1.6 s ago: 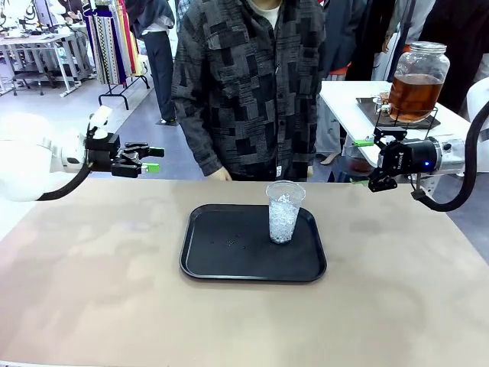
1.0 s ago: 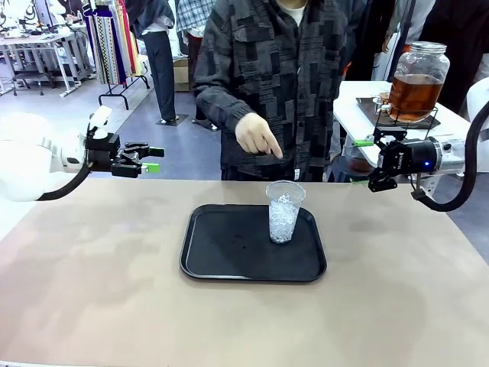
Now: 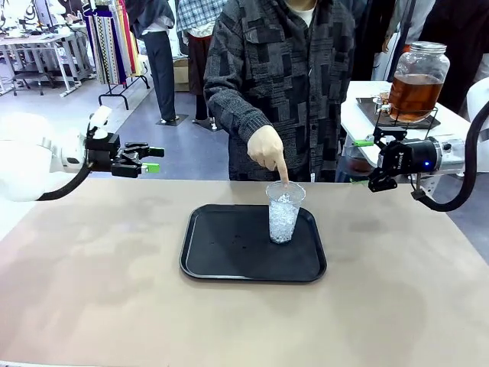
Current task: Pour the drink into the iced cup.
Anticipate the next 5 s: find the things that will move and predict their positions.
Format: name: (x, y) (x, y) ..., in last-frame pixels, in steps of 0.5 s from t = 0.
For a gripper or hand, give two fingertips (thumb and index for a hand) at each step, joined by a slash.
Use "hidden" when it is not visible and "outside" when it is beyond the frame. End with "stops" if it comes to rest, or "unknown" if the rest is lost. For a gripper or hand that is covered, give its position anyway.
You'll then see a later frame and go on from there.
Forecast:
hand on the left: (276, 165)/(287, 185) (272, 164)/(283, 184) (270, 163)/(280, 182) (272, 160)/(282, 178) (272, 160)/(281, 180) (273, 163)/(282, 182) (274, 164)/(282, 183) (274, 164)/(283, 183) (274, 164)/(282, 183) (267, 160)/(275, 173) (260, 155)/(267, 163)
robot's right gripper: (352, 180)/(354, 145) (351, 178)/(355, 145) (348, 169)/(357, 154) (348, 170)/(356, 157) (346, 163)/(355, 163) (335, 172)/(340, 190) (327, 190)/(334, 209) (327, 190)/(333, 209) (313, 198)/(318, 218) (298, 203)/(303, 224) (292, 205)/(297, 226)

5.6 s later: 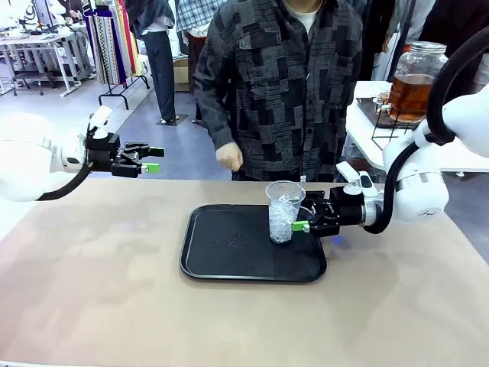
clear plastic cup with ice: (284, 212) (284, 212) (283, 211) (281, 211) (285, 190) (290, 164) (294, 144) stops
hand on the left: (241, 162)/(237, 170) (227, 183)/(221, 190) (229, 182)/(223, 190) (231, 181)/(225, 190) (231, 181)/(225, 190) (231, 181)/(225, 190) (233, 180)/(227, 188) (240, 173)/(234, 180) (287, 105)/(262, 128) (304, 121)/(298, 139) (305, 121)/(301, 138)
robot's right gripper: (284, 205)/(290, 226) (278, 205)/(283, 226) (276, 203)/(280, 223) (272, 206)/(275, 219) (272, 196)/(275, 209) (280, 146)/(285, 155) (282, 140)/(288, 148) stops

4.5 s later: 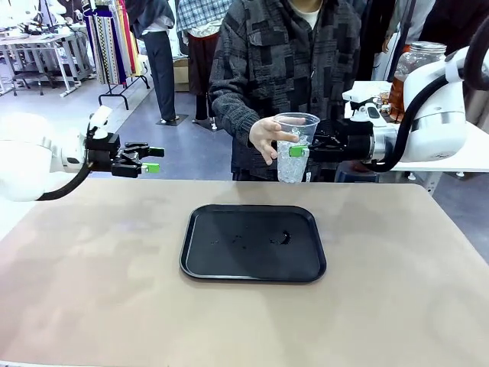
clear plastic cup with ice: (294, 147) (295, 147) (295, 147) (295, 147) (294, 143) (290, 140) (290, 140) (291, 139) (289, 139) (296, 145) (319, 135)
hand on the left: (304, 121)/(298, 139) (305, 121)/(301, 138) (306, 122)/(303, 136) (306, 121)/(303, 135) (306, 117)/(303, 131) (303, 114)/(299, 129) (303, 114)/(298, 128) (304, 113)/(298, 127) (301, 113)/(295, 127) (305, 119)/(307, 135) (332, 121)/(332, 136)
robot's right gripper: (282, 142)/(287, 149) (282, 141)/(288, 149) (282, 141)/(288, 149) (282, 141)/(288, 149) (292, 139)/(301, 150) (317, 147)/(326, 160) (341, 174)/(351, 192) (346, 180)/(356, 198) stops

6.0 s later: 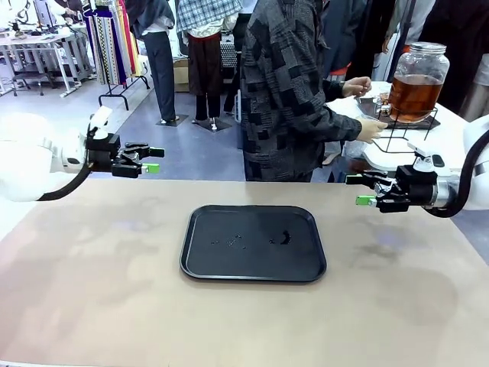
clear plastic cup with ice: (364, 113) (364, 121) (364, 127) (368, 126) stops
hand on the left: (387, 125)/(381, 136) (386, 108)/(386, 112) (384, 96)/(390, 93) (385, 100)/(391, 94) (391, 100)/(397, 92) (392, 99)/(398, 92) (392, 99)/(399, 92) (392, 100)/(399, 92) (392, 100)/(398, 92) (389, 100)/(395, 93) (383, 102)/(389, 97)
hand on the right: (366, 89)/(371, 86) (362, 109)/(368, 103) (359, 126)/(368, 117) (362, 126)/(371, 117) stops

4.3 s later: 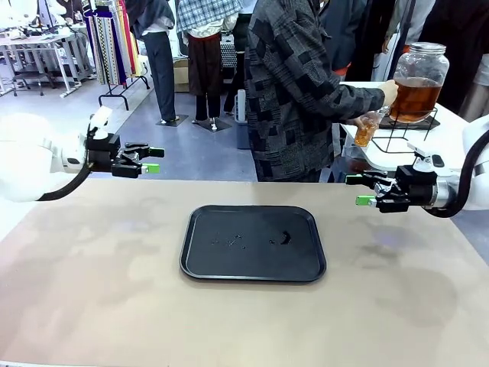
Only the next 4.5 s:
clear plastic cup with ice: (368, 125) (368, 125) (365, 125) (355, 119) (360, 103) (378, 91) hidden hidden hidden hidden
hand on the left: (391, 99)/(397, 92) (385, 101)/(392, 96) (386, 100)/(391, 95) (387, 107)/(389, 105) (369, 130)/(367, 137) (347, 144)/(344, 154) (336, 149)/(332, 161) (332, 155)/(327, 165) (329, 164)/(322, 171) (322, 167)/(316, 175)
hand on the right: (363, 127)/(372, 117) (362, 126)/(372, 117) (362, 126)/(372, 117) outside (359, 105)/(367, 96) (381, 95)/(386, 84) outside outside outside outside

